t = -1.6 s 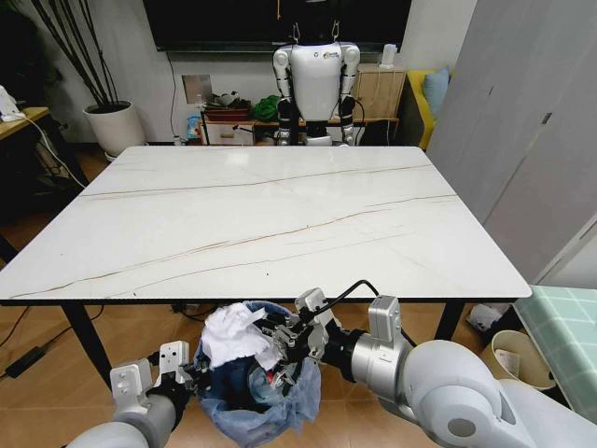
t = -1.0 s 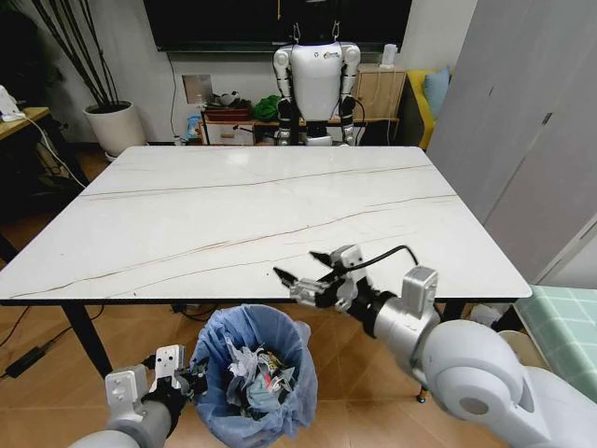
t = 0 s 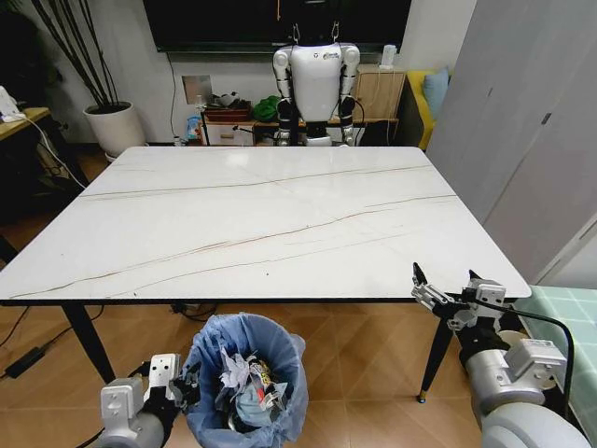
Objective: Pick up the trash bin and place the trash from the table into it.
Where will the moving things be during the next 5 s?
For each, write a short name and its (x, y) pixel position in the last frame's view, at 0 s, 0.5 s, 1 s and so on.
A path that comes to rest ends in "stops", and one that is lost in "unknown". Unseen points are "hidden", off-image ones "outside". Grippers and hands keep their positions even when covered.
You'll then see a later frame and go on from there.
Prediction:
trash bin with blue liner: (245, 382) (245, 379) (244, 375) (244, 373) (245, 372) stops
crumpled white tissue: (234, 372) (233, 367) (233, 362) (233, 359) (234, 357) stops
robot's left gripper: (195, 368) (196, 359) (196, 358) (194, 354) (195, 355) (193, 355) (196, 348) stops
robot's right gripper: (445, 274) (456, 265) (457, 269) (464, 278) (465, 270) (468, 278) (476, 272) (459, 285) (449, 287) (440, 292) (438, 293)

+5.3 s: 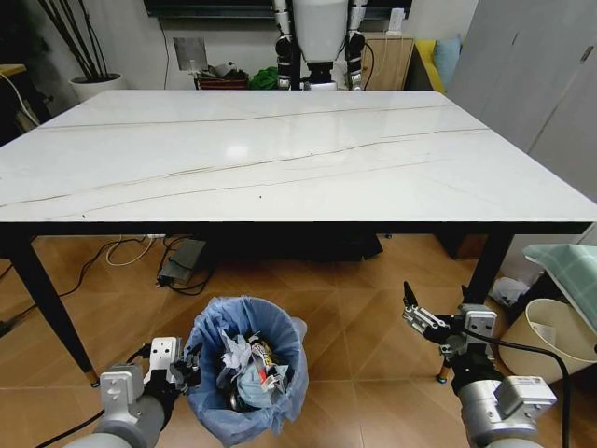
trash bin with blue liner: (247, 370) (243, 372) (239, 373) (238, 371) (236, 371) (219, 380) (209, 387) (203, 392) (197, 394) (193, 395) (188, 396)
crumpled white tissue: (235, 354) (232, 357) (228, 359) (227, 358) (225, 360) (207, 374) (197, 383) (191, 390) (185, 393) (180, 394) (179, 396)
robot's left gripper: (196, 349) (196, 354) (186, 356) (187, 357) (184, 358) (169, 374) (165, 386) (155, 397) (150, 399) (150, 399) (143, 390)

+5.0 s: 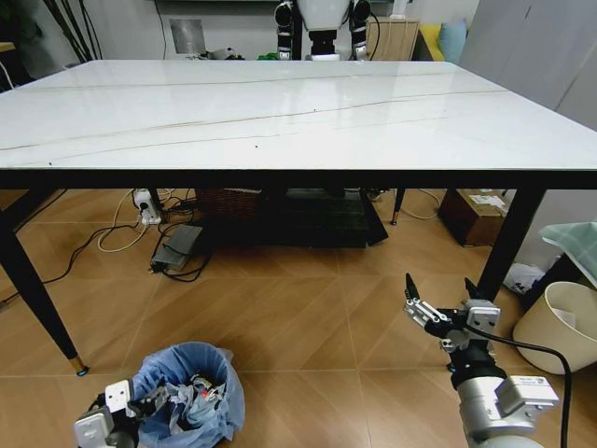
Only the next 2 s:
robot's left gripper: (143, 390) (136, 339) (159, 310) stops
robot's right gripper: (439, 285) (440, 290) (435, 297) stops

